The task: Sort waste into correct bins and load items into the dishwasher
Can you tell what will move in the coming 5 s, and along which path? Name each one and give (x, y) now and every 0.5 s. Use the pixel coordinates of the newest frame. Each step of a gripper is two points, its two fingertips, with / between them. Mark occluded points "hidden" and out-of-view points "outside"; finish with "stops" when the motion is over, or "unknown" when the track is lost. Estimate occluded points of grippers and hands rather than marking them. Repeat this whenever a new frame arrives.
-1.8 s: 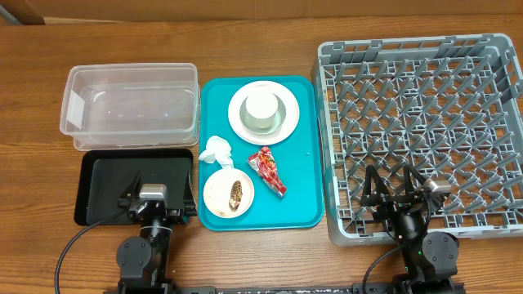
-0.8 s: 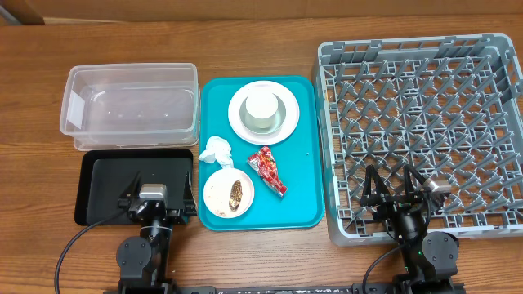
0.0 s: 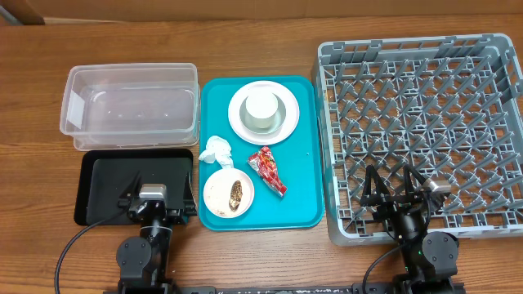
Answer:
robot's left gripper: (142, 172)/(186, 173) (142, 172)/(186, 173) (141, 172)/(186, 172) (145, 160)/(192, 167) (165, 155)/(208, 171) (218, 136)/(239, 157) (224, 131)/(224, 131) (161, 104)/(161, 104) (189, 171)/(209, 167) (190, 175)/(237, 163) (220, 166)/(240, 161)

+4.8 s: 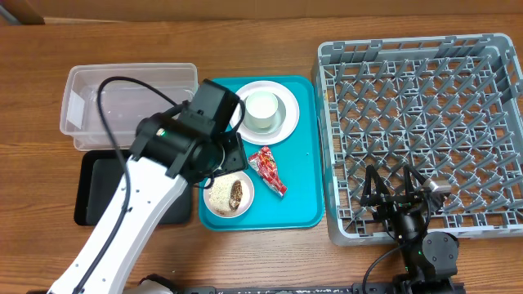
crumpled white napkin: hidden hidden (217, 152) (217, 152) (217, 152) (217, 152) (218, 152) (221, 149) (226, 124) (154, 95) (135, 100)
robot's left gripper: (210, 166)/(239, 158) (210, 155)/(239, 150) (217, 157)/(242, 153) (215, 160)/(239, 156) (218, 158)/(236, 156) (216, 153)/(232, 151) (220, 154)/(228, 153) (220, 159)/(220, 159) (227, 116)/(227, 116) (150, 90)/(150, 90) (132, 97)/(133, 96)

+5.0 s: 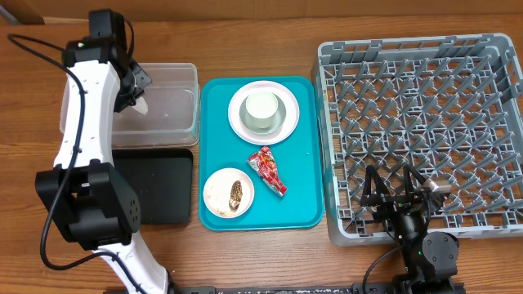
crumpled white napkin: (135, 100) (138, 109) (141, 118) (142, 123) stops
robot's left gripper: (132, 97)/(133, 96) (127, 102)/(140, 92) (174, 110)/(188, 102) (257, 141)/(277, 141) (270, 161)/(315, 168) (293, 155)/(296, 155) (270, 175)/(289, 170) (270, 177)/(291, 170) (274, 181)/(292, 175) (269, 194)/(288, 187) (272, 194)/(286, 189)

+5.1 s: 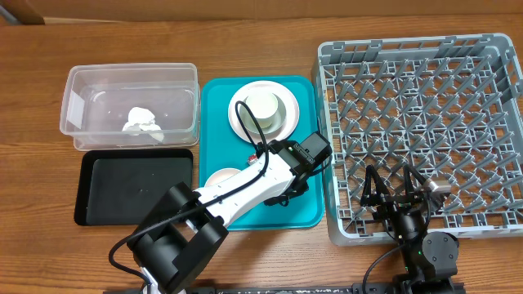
red snack wrapper: (267, 170) (269, 170) (269, 170) hidden hidden hidden (175, 107) hidden (175, 107) stops
robot's left gripper: (273, 194)/(286, 190) (279, 192)/(280, 192) (280, 192)/(280, 192) (264, 142)/(264, 142) (190, 108)/(190, 108) (176, 104)/(176, 104) (166, 112)/(177, 98) (201, 109)/(203, 108) (261, 163)/(265, 163) (264, 185)/(282, 188) (249, 204)/(262, 206)

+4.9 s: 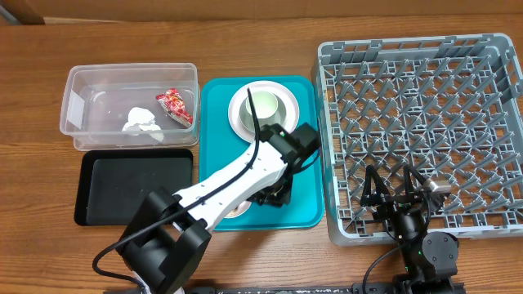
small white bowl: (228, 193) (228, 193) (228, 193) (228, 193) (228, 193) (228, 193) (228, 192) (227, 190) (225, 182) (220, 168) (186, 154)
brown food scrap: (235, 195) (235, 195) (235, 195) (235, 195) (235, 195) (235, 195) (235, 195) (235, 194) (233, 185) (228, 169) (192, 154)
white rice: (223, 194) (223, 194) (223, 194) (223, 194) (223, 194) (223, 194) (223, 194) (223, 193) (220, 184) (216, 170) (181, 158)
robot's left gripper: (253, 200)/(266, 203) (247, 197)/(261, 199) (244, 191)/(260, 193) (244, 195)/(254, 196) (249, 194)/(253, 194) (250, 193)/(254, 193) (249, 194)/(252, 195) (251, 194)/(251, 194) (261, 190)/(261, 190) (255, 171)/(255, 171) (205, 145)/(205, 145)

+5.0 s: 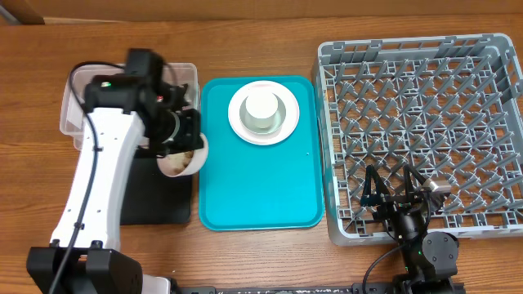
small white bowl: (182, 153) (159, 159) (146, 158) (139, 151) (135, 147) (133, 144) (149, 145) (218, 153) (252, 173) (246, 172) (247, 178)
brown food scrap: (188, 153) (155, 166) (136, 179) (126, 192) (122, 197) (122, 198) (122, 199) hidden (122, 199) stops
white rice: (177, 157) (151, 168) (139, 177) (137, 184) stops
robot's left gripper: (202, 145)/(202, 145) (166, 147)/(166, 147) (141, 154)/(141, 154) (137, 142)/(137, 142) (121, 138)/(121, 138) (121, 138)/(121, 138) (122, 138)/(122, 138) (203, 114)/(203, 114) (284, 182)/(284, 182) (268, 178)/(268, 178) (256, 177)/(276, 181)

